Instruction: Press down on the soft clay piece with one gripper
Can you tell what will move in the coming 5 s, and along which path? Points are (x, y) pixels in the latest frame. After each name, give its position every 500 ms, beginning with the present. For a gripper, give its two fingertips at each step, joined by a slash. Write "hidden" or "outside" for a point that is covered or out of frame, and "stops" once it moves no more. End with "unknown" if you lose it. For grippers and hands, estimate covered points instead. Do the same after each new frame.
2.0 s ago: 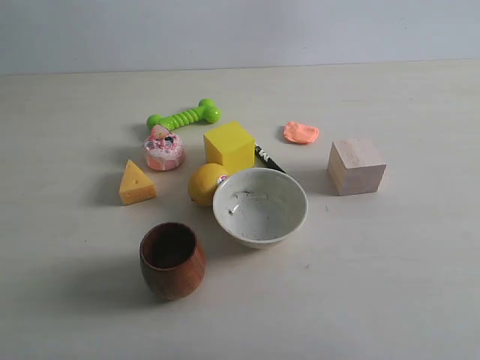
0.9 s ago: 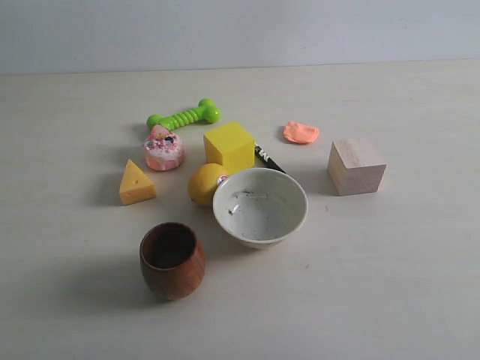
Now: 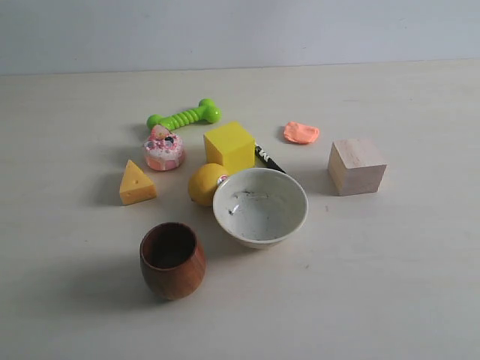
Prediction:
robot's right gripper: outside outside outside (365, 8)/(366, 8) (327, 65)/(328, 65) (316, 78)/(317, 78) (301, 83)/(301, 83) (301, 120)/(301, 120) (302, 129)/(303, 129) (302, 136)/(302, 136) (301, 140)/(301, 140)

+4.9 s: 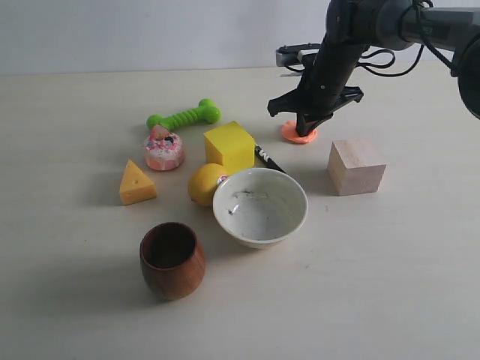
orange soft clay piece: (299, 132) (299, 133) (299, 133) (299, 133) (297, 134) (292, 136) (287, 139) stops
robot's right gripper: (302, 140)/(302, 140) (291, 142)/(304, 141) (287, 137)/(304, 136) (287, 135)/(304, 134) (288, 134)/(301, 133) (283, 129)/(291, 129) (287, 134)/(291, 134) (286, 101)/(287, 101) (290, 66)/(290, 66) (342, 22)/(342, 22) outside

